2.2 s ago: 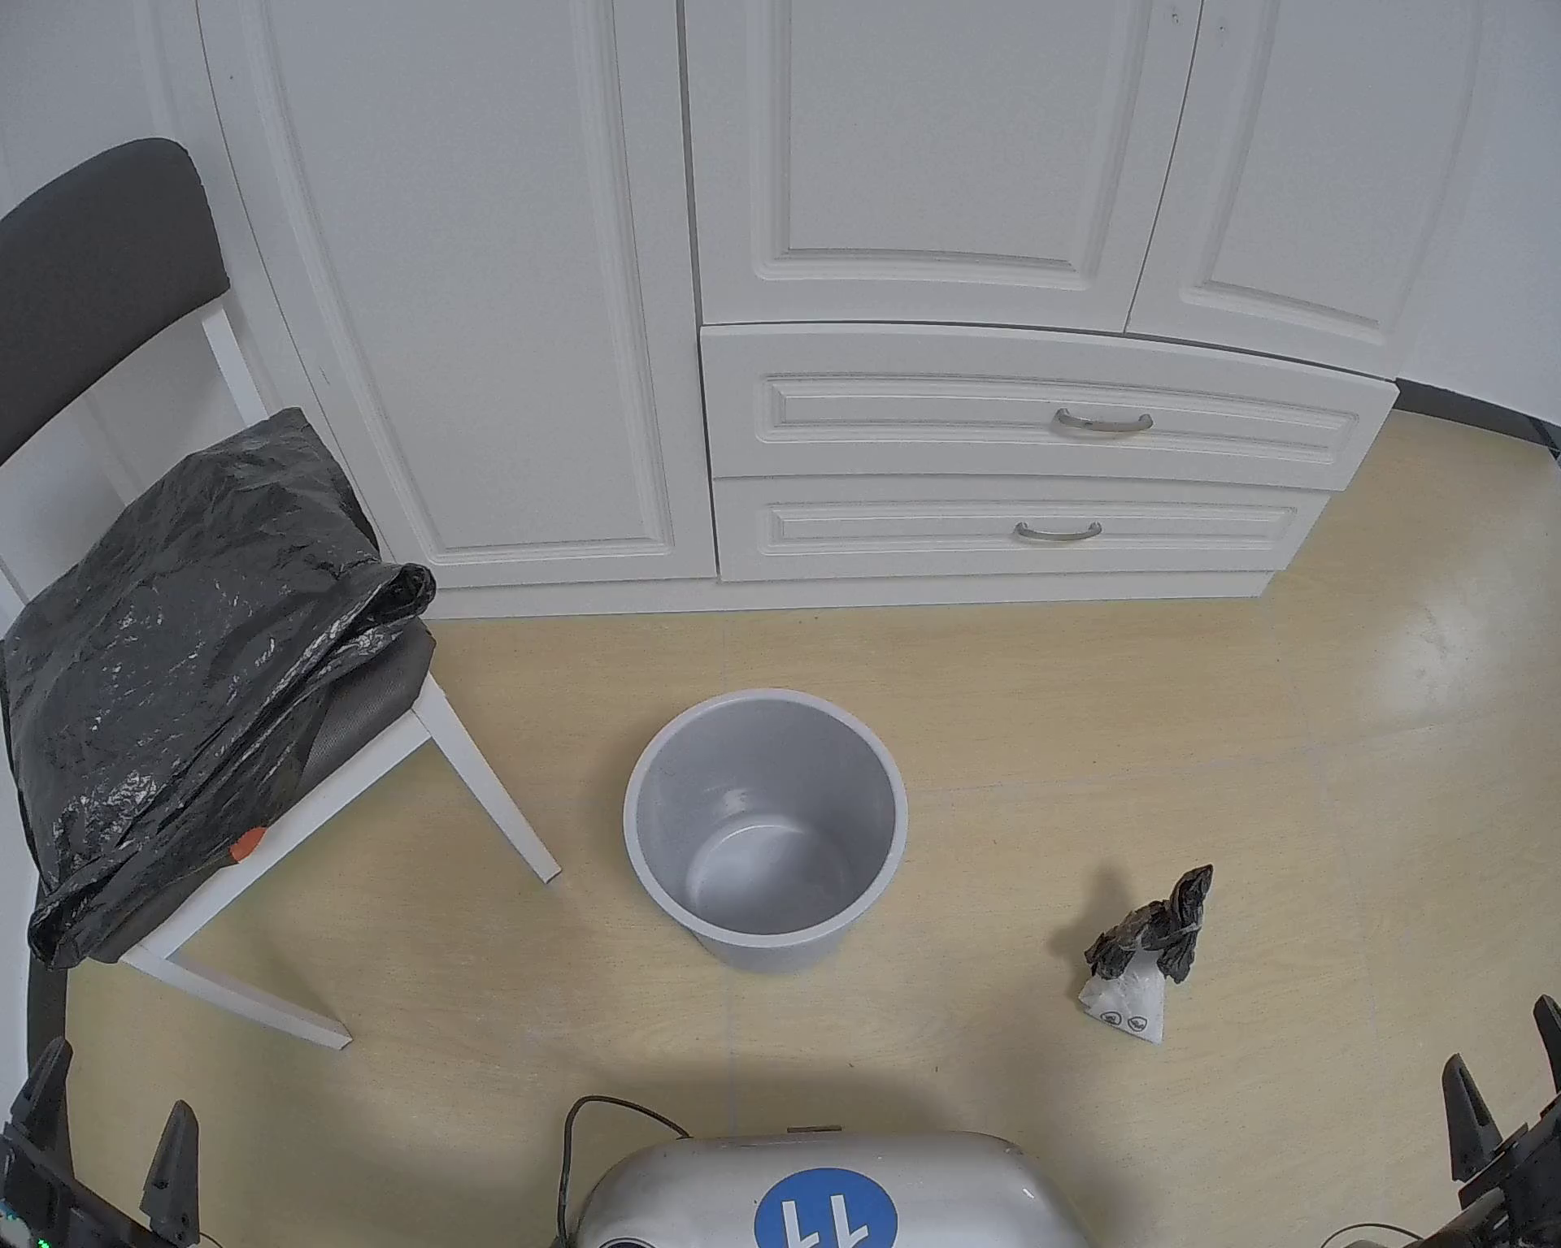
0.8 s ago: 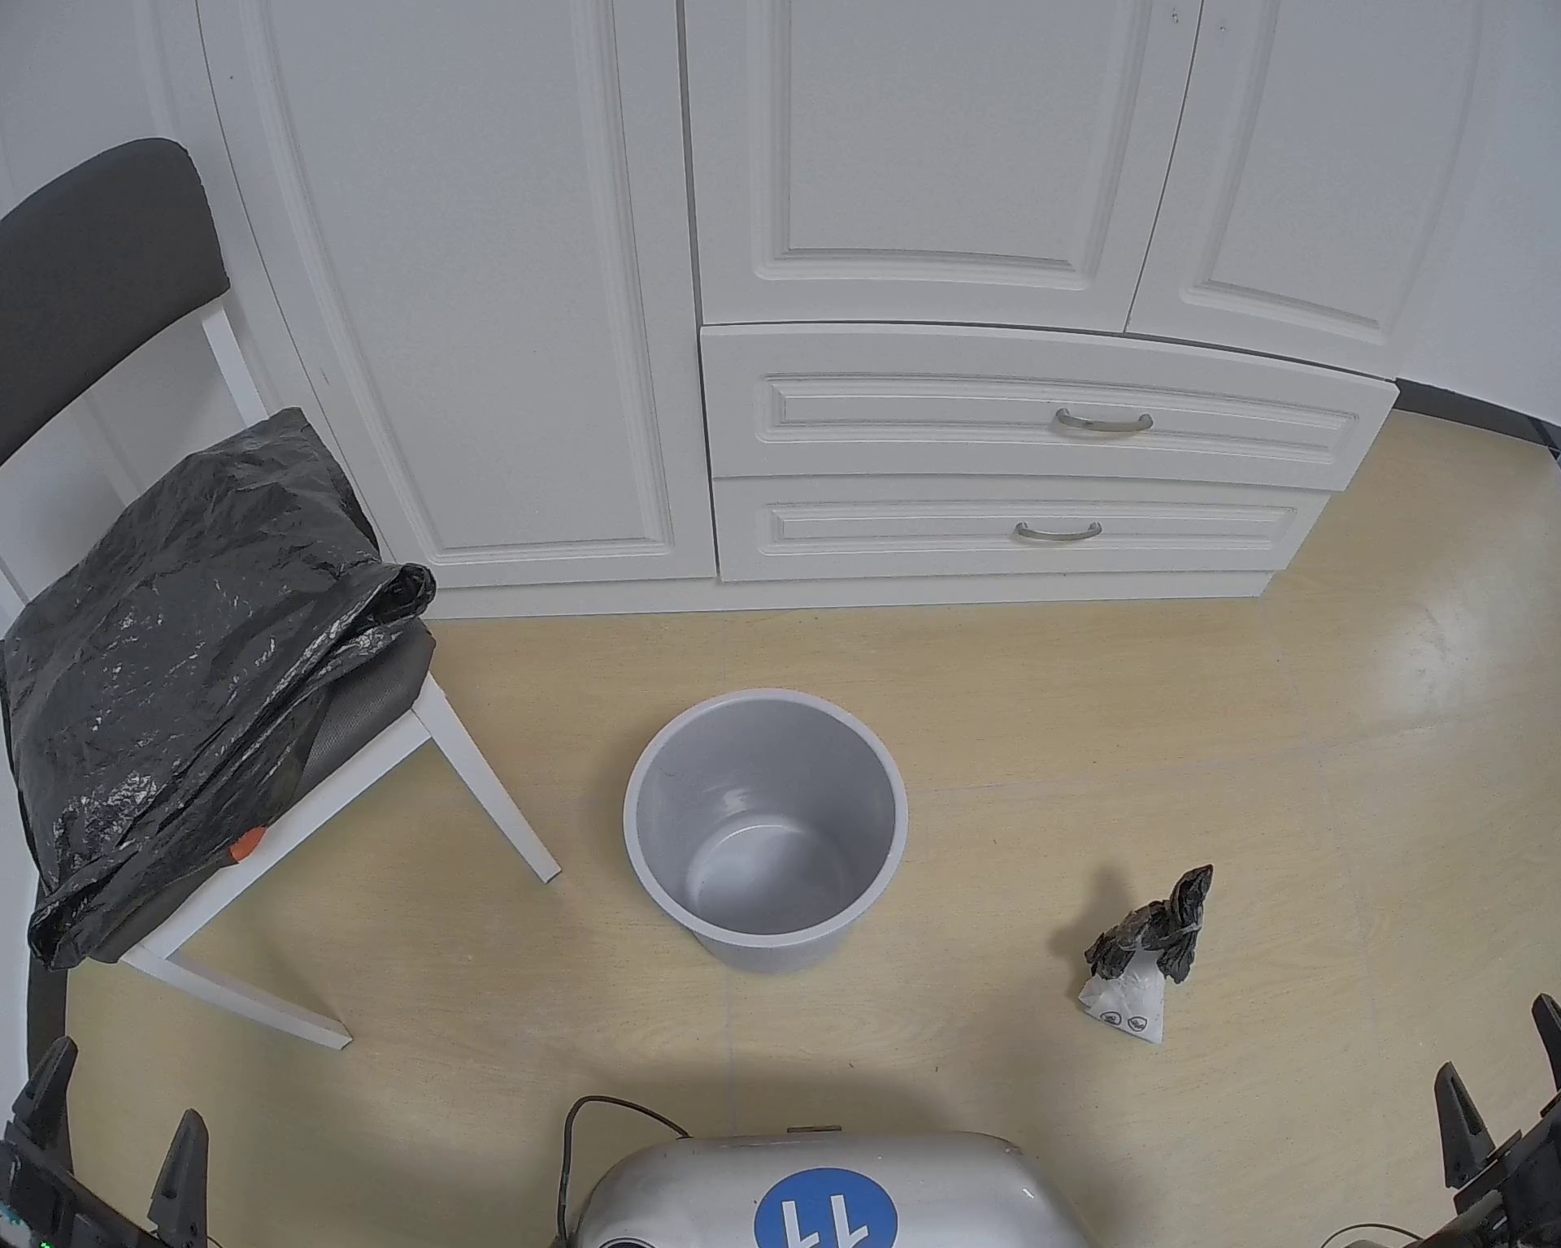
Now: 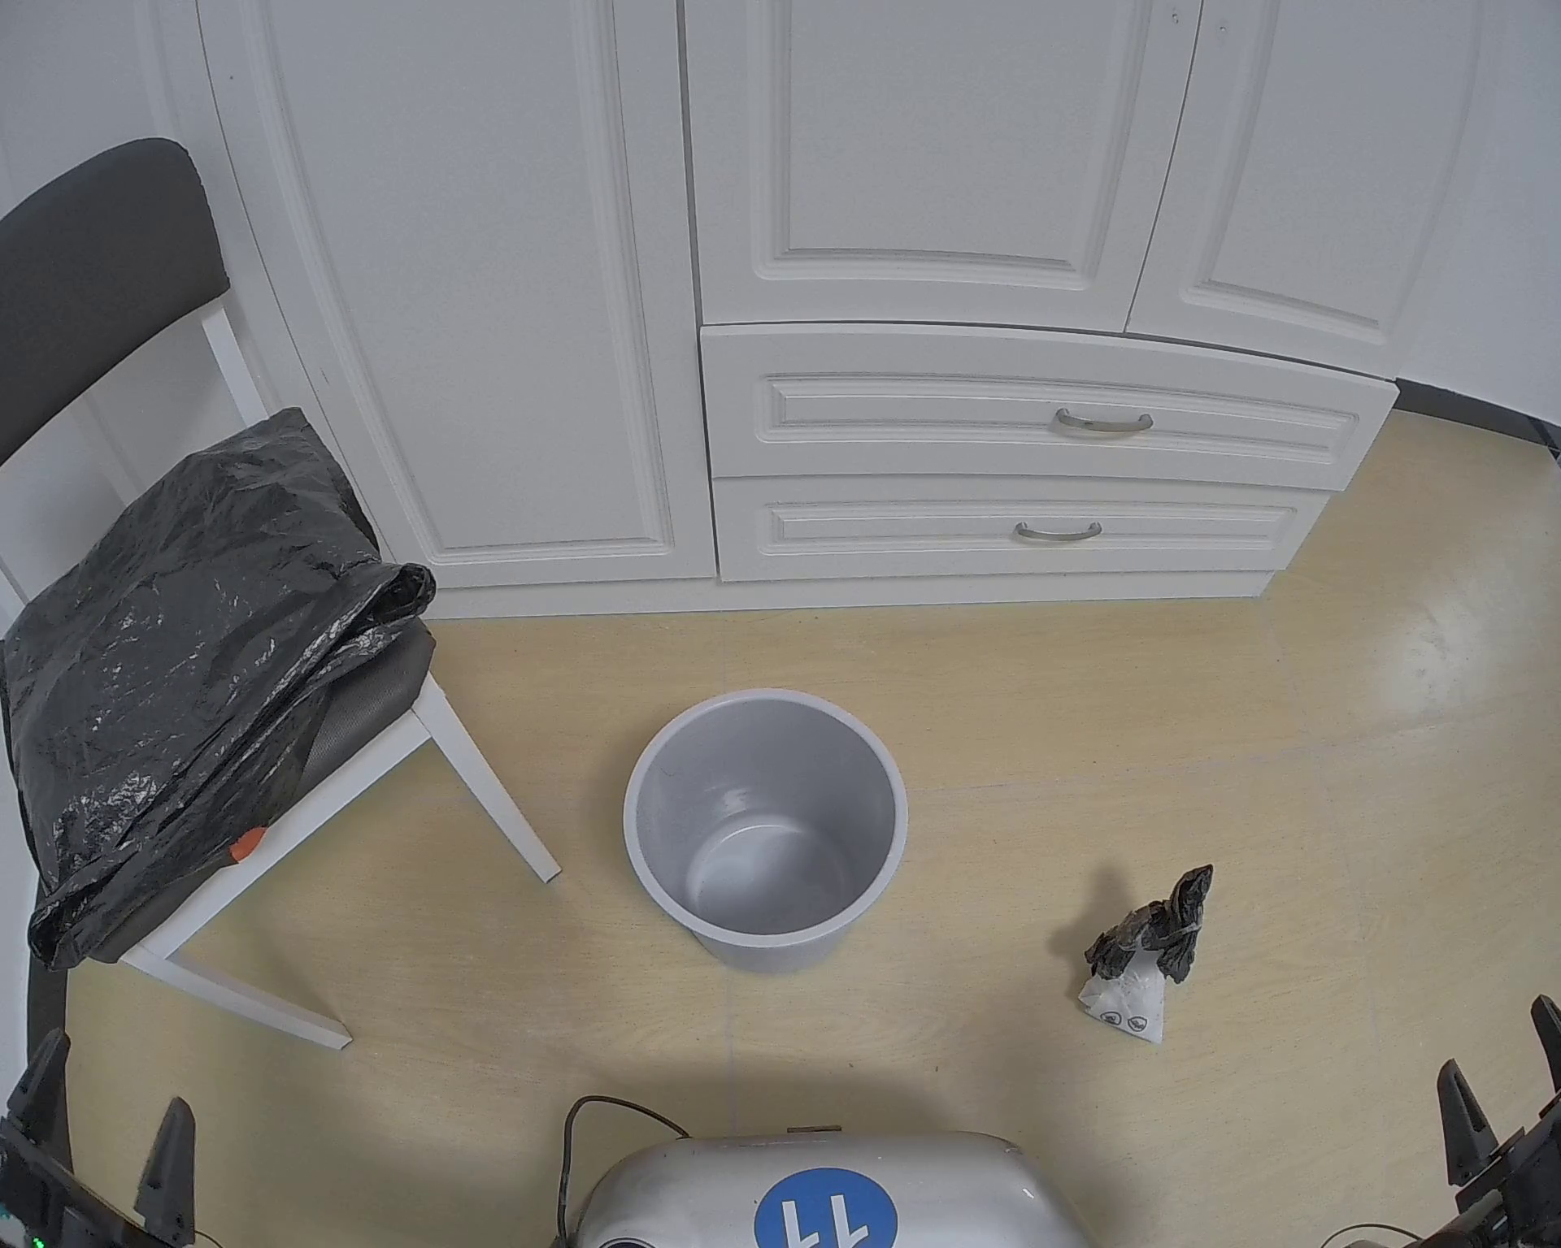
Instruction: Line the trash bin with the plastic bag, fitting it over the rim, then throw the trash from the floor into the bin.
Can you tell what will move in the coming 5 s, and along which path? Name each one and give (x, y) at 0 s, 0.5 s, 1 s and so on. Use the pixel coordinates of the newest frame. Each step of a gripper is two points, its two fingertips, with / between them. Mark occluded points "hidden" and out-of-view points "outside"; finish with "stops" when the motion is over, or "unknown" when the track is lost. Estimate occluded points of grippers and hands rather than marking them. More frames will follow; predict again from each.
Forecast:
robot's left gripper: (65, 1036)/(179, 1100) (3, 988)/(96, 1049) (2, 986)/(112, 1062) outside/(94, 919) outside/(54, 880) outside/(42, 956) outside/(49, 980) outside/(42, 946) outside/(53, 950) outside/(54, 921) outside/(46, 904)
robot's right gripper: (1450, 1065)/(1536, 1004) (1454, 1061)/(1538, 1004) (1492, 1030)/outside (1494, 930)/outside (1417, 791)/(1493, 732) (1370, 792)/(1450, 739) (1352, 793)/(1433, 746) (1356, 780)/(1436, 736) (1361, 763)/(1439, 728) stops

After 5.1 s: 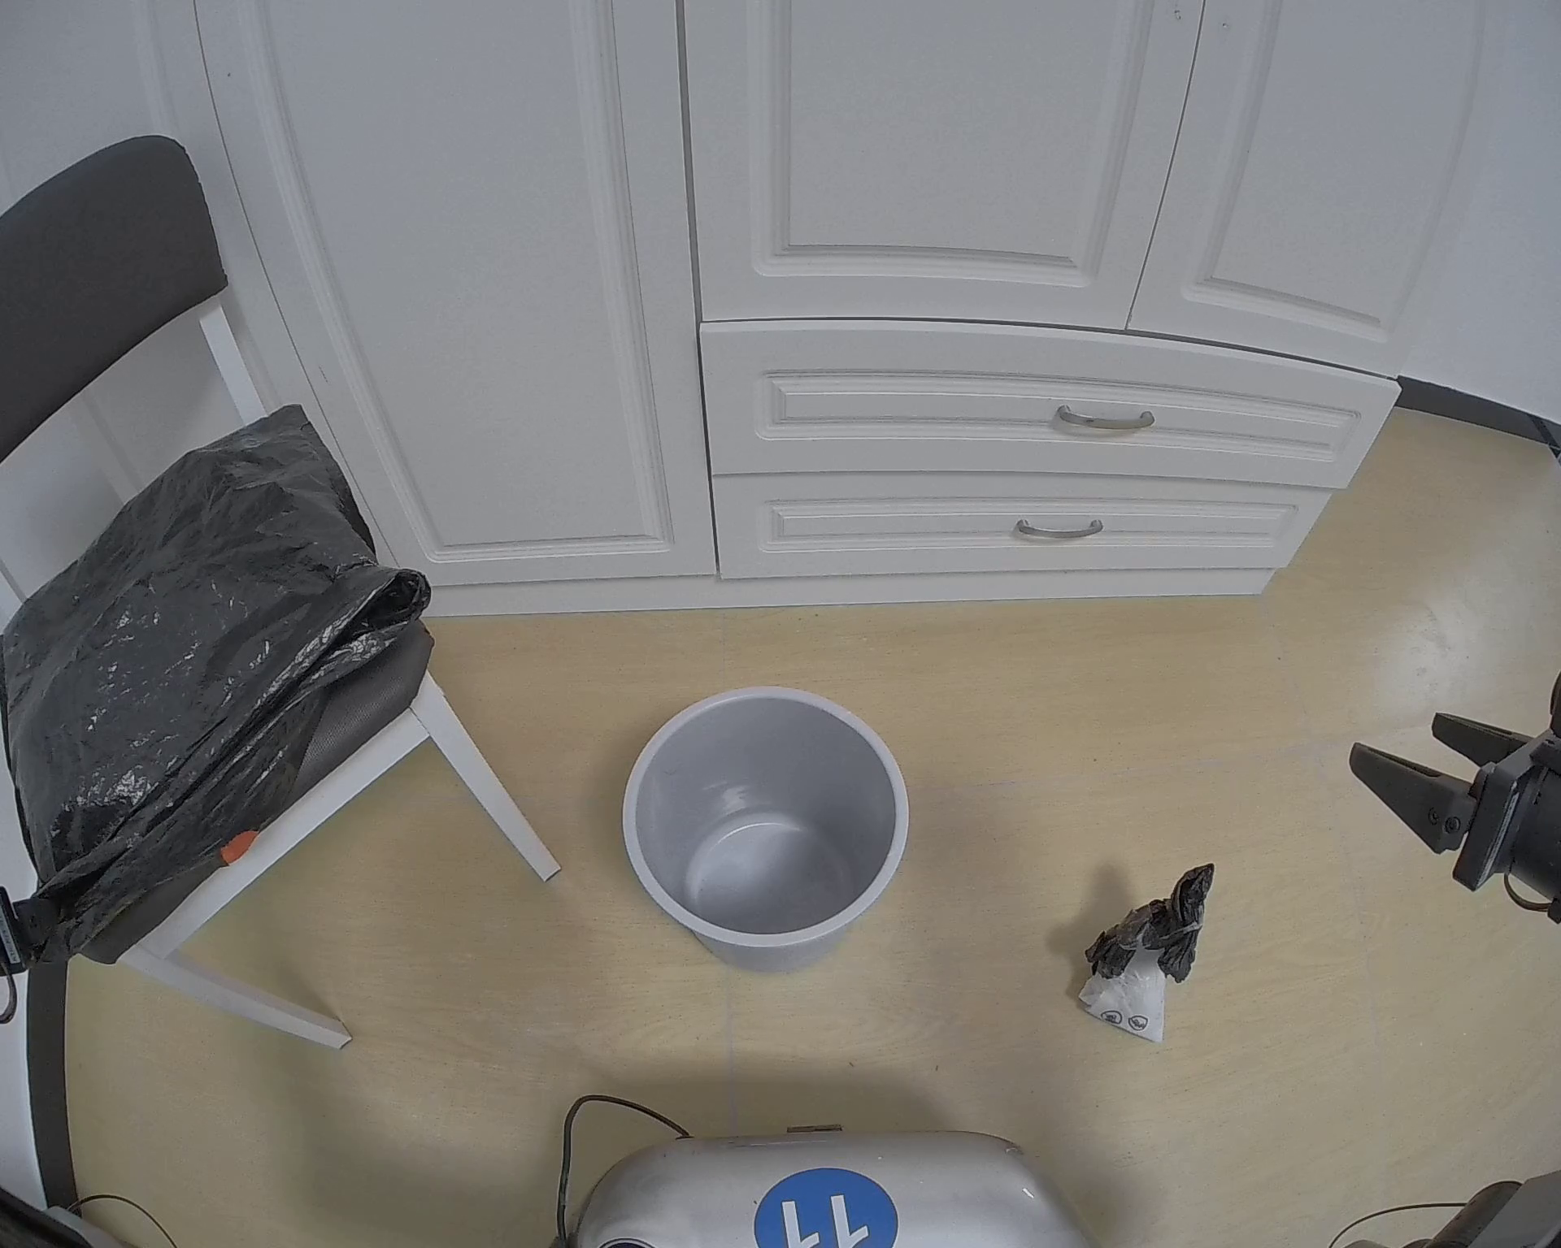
black plastic bag: (190, 673) (190, 683) (192, 679) (193, 678) (193, 678) (193, 678) (193, 678) (198, 683) (237, 683) (312, 704) (351, 710)
robot's left gripper: outside/(50, 910) (6, 972)/(79, 953) (7, 933)/(77, 910) (26, 906)/(91, 887) (29, 908)/(93, 889) (25, 903)/(89, 885) (26, 902)/(90, 885) (57, 903)/(61, 903) (46, 832)/(49, 832) (79, 672)/(82, 673) (90, 568)/(90, 566)
robot's right gripper: (1359, 753)/(1437, 724) (1360, 756)/(1437, 726) (1363, 752)/(1439, 722) (1373, 744)/(1447, 714) (1376, 742)/(1449, 712) (1378, 741)/(1451, 710) (1377, 743)/(1451, 713) (1377, 743)/(1450, 713) (1369, 732)/(1441, 701) (1307, 766)/(1384, 728) (1130, 874)/(1233, 802)

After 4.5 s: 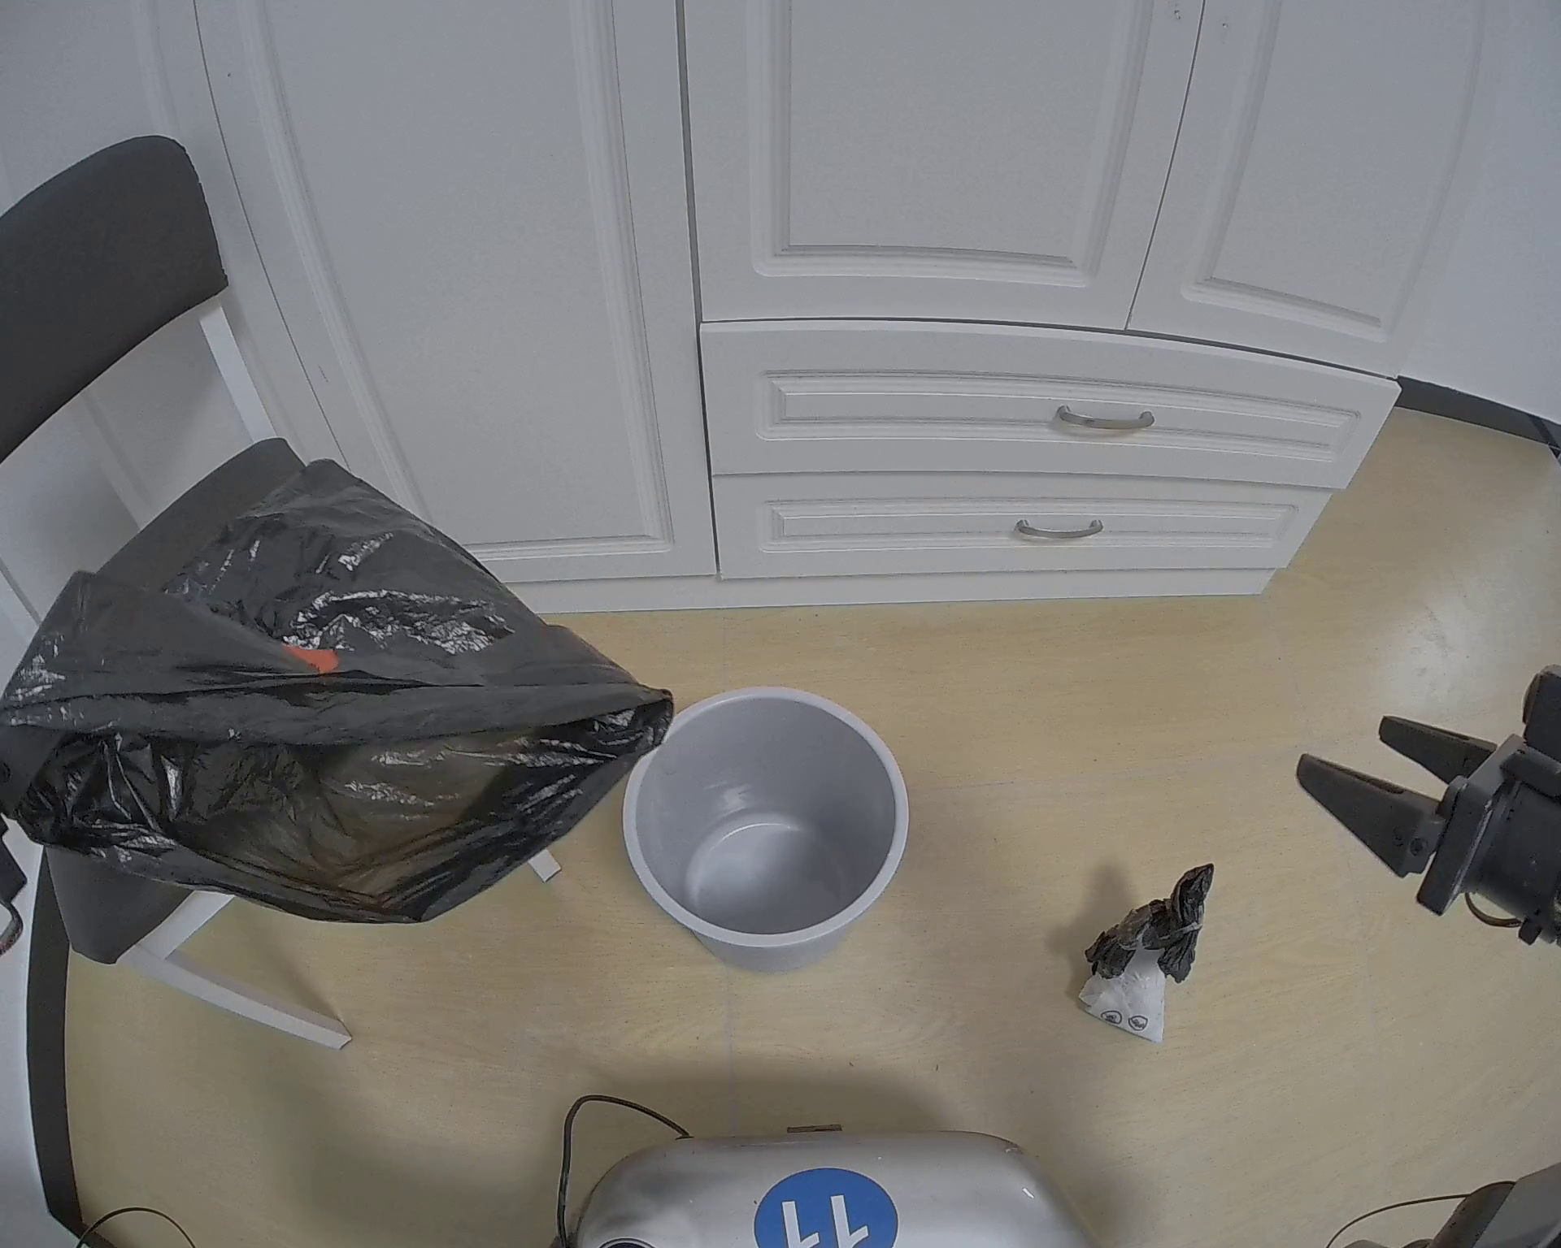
black plastic bag: (312, 704) (351, 710) (390, 716) (427, 752) (441, 790) (450, 817) (457, 828) (460, 830) (460, 830) (477, 824) (576, 839)
robot's left gripper: (79, 672)/(82, 673) (90, 568)/(90, 566) (68, 560)/(68, 558) (69, 571)/(66, 568) (93, 616)/(90, 615) (114, 644)/(110, 644) (115, 650)/(111, 650) (117, 648)/(113, 647) (96, 636)/(91, 635) (100, 643)/(96, 643) (166, 701)/(162, 701)
robot's right gripper: (1307, 766)/(1384, 728) (1130, 874)/(1233, 802) (921, 813)/(1062, 753) (795, 900)/(945, 842) (844, 984)/(988, 898) (920, 936)/(1061, 845) (898, 969)/(1041, 876) (885, 986)/(1027, 890) (807, 921)/(953, 855) (904, 857)/(912, 854) (1046, 825)/(1053, 822)

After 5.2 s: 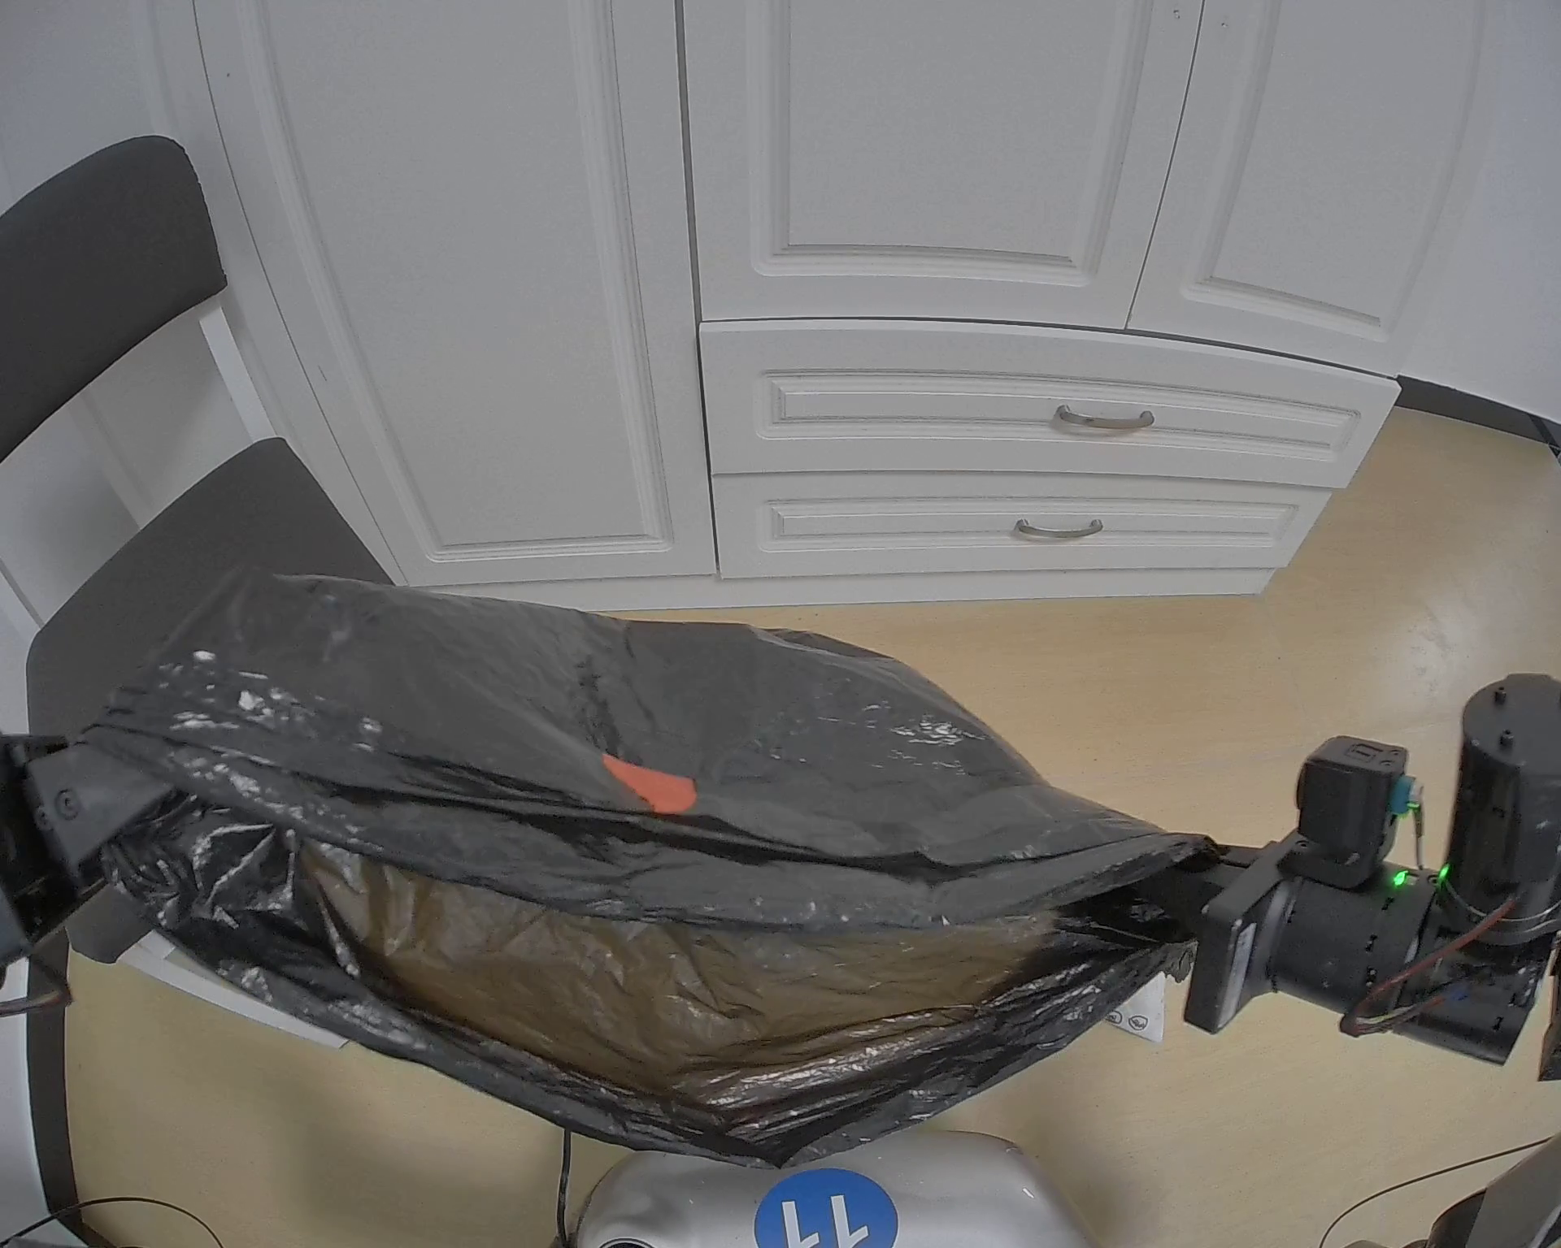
black plastic bag: (634, 851) (829, 851) (939, 841) (951, 865) (892, 850) (852, 836) (834, 829) (817, 826) (812, 817) (812, 804) (812, 792)
robot's left gripper: (246, 705)/(244, 704) (467, 740)/(473, 738) (627, 756)/(634, 754) (703, 802)/(710, 801) (686, 857)/(693, 856) (673, 816)/(679, 815) (662, 909)/(667, 910) (638, 946)/(734, 961) (665, 955)/(772, 974) (692, 942)/(800, 936) (695, 937)/(803, 928)
robot's right gripper: (1118, 853)/(1125, 849) (1203, 786)/(1209, 782) (1227, 778)/(1233, 774) (1145, 818)/(1151, 815) (896, 861)/(903, 858) (798, 830)/(805, 829) (792, 783)/(799, 782) (769, 790)/(777, 790) (729, 809)/(737, 810) (690, 803)/(699, 804) (694, 804)/(701, 806)

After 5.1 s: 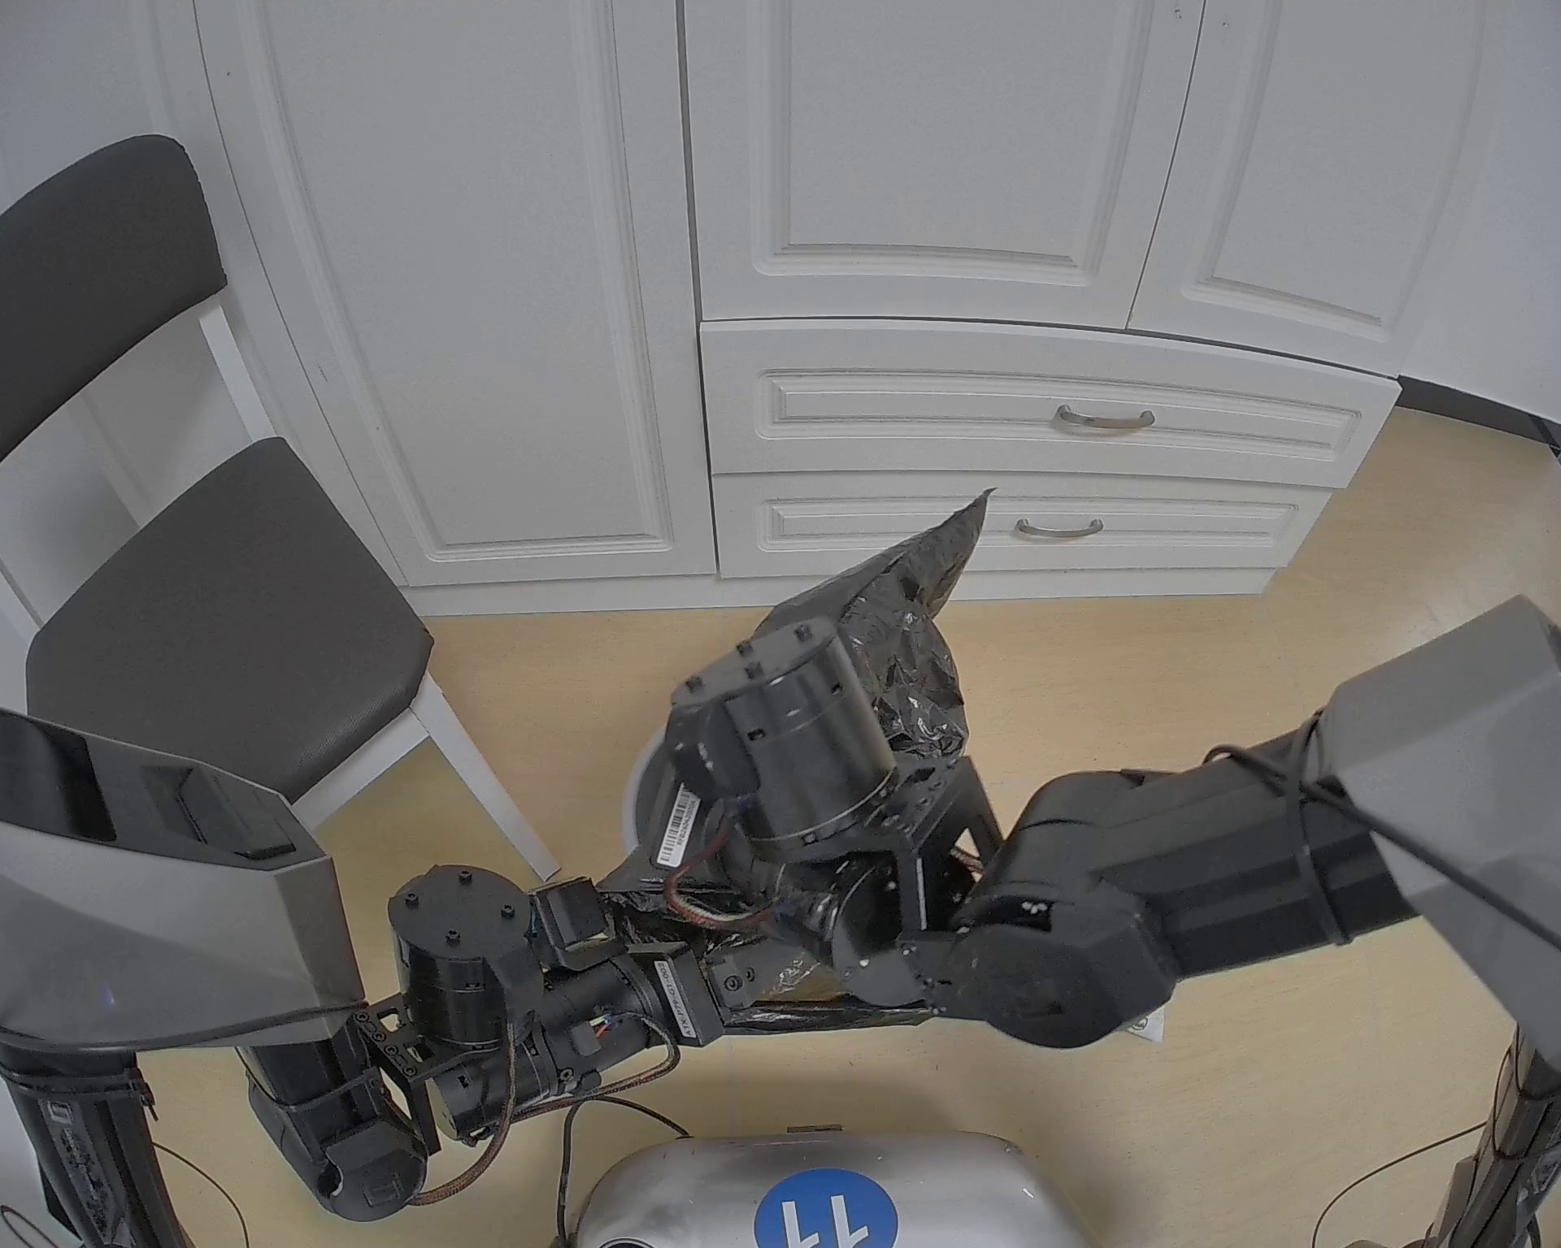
black plastic bag: (812, 790) (831, 812) (850, 826) (869, 838) (884, 849) (889, 851) (895, 853) (906, 850) stops
robot's left gripper: (695, 937)/(803, 928) (704, 936)/(812, 928) (707, 928)/(816, 922) (711, 934)/(820, 928) (713, 942)/(822, 937) (715, 948)/(825, 945) (733, 967)/(844, 969) (746, 987)/(860, 992) (755, 1000)/(871, 1007) stops
robot's right gripper: (712, 793)/(720, 795) (789, 788)/(798, 788) (828, 788)/(836, 786) (877, 794)/(884, 792) (909, 807)/(916, 805) (921, 802)/(929, 800) (921, 805)/(928, 802) (930, 800)/(936, 794) (939, 804)/(943, 796) (952, 849)/(956, 841) (946, 837)/(951, 830)

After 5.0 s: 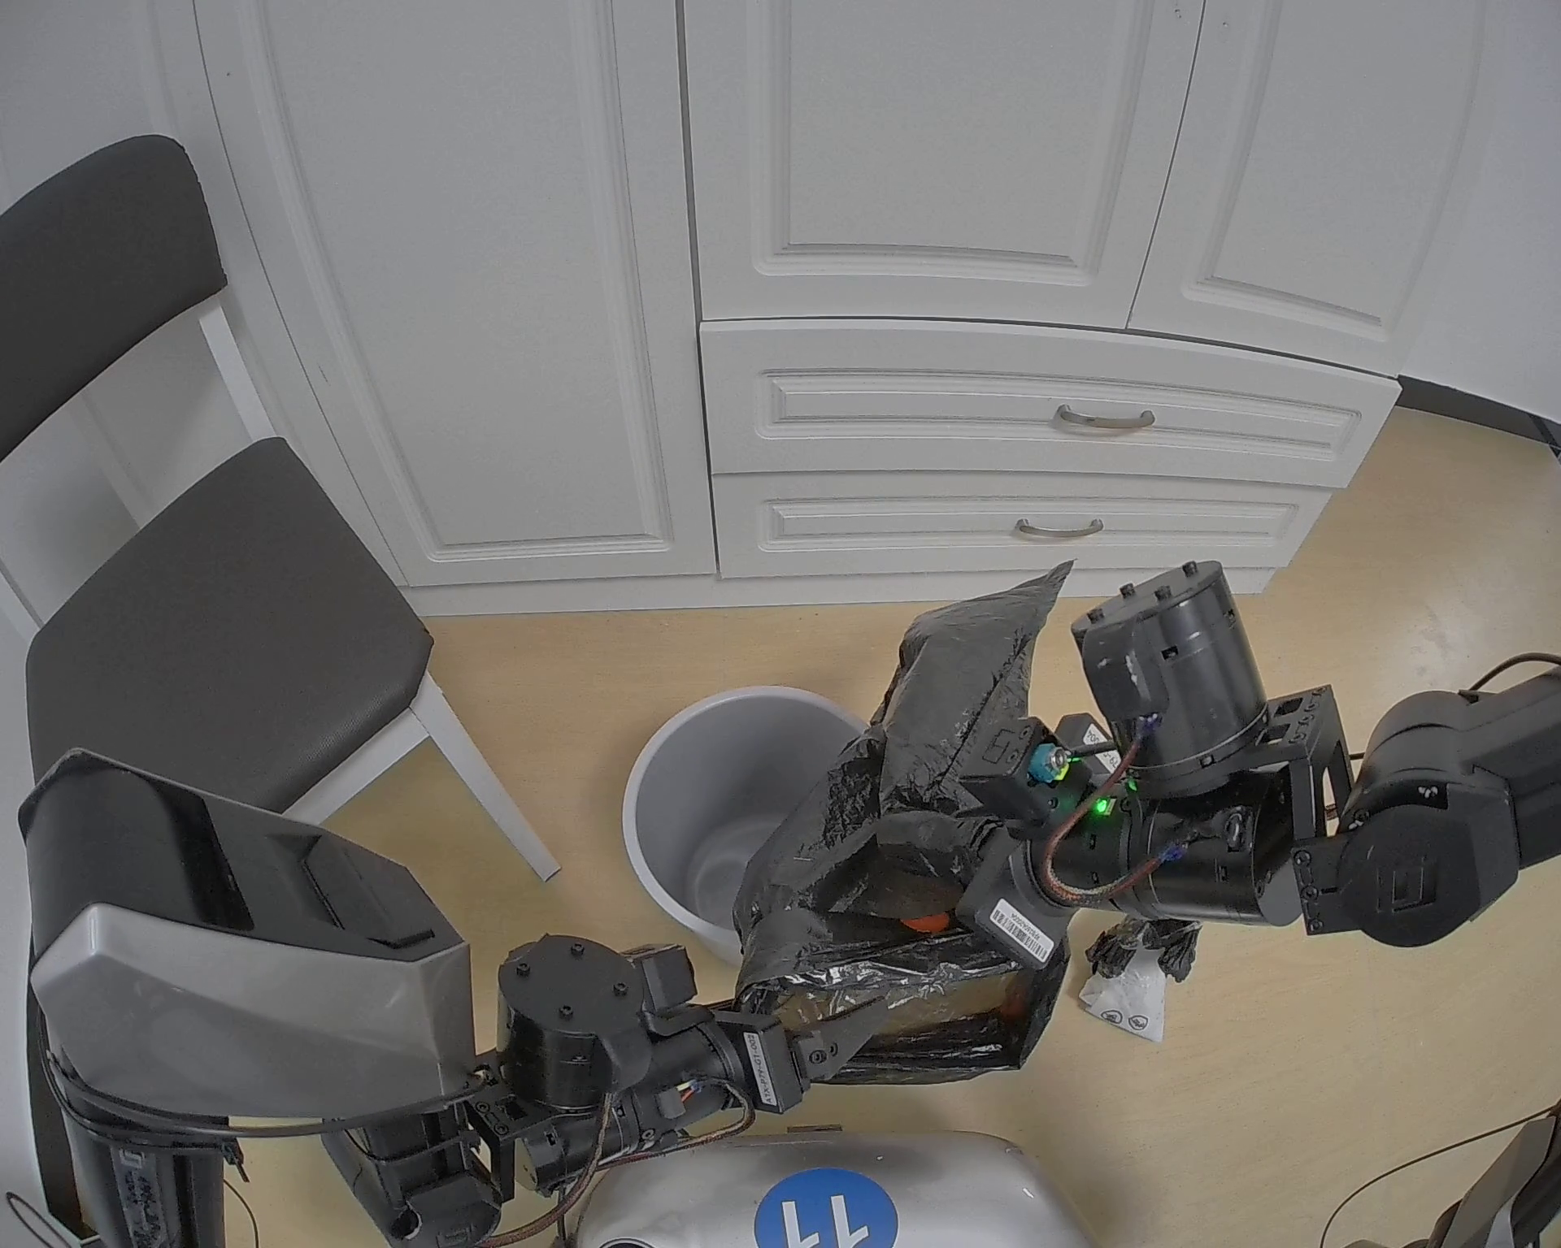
black plastic bag: (915, 848) (898, 843) (871, 821) (846, 795) (816, 768) (808, 759) (798, 751) (807, 746) (803, 746) (805, 765) (808, 784)
robot's left gripper: (766, 1000)/(880, 1005) (770, 989)/(884, 989) (780, 973)/(894, 972) (781, 963)/(894, 954) (783, 927)/(894, 900) (794, 929)/(908, 899) (788, 911)/(899, 875) (773, 892)/(878, 852) (803, 873)/(809, 870) (782, 931)/(788, 929) (706, 887)/(712, 886)
robot's right gripper: (946, 837)/(951, 830) (894, 848)/(898, 841) (808, 851)/(814, 845) (746, 873)/(752, 868) (704, 876)/(711, 872) (696, 874)/(704, 870) (705, 842)/(713, 839) (715, 843)/(723, 840) (717, 849)/(724, 846) (742, 826)/(750, 824) (778, 842)/(786, 841)

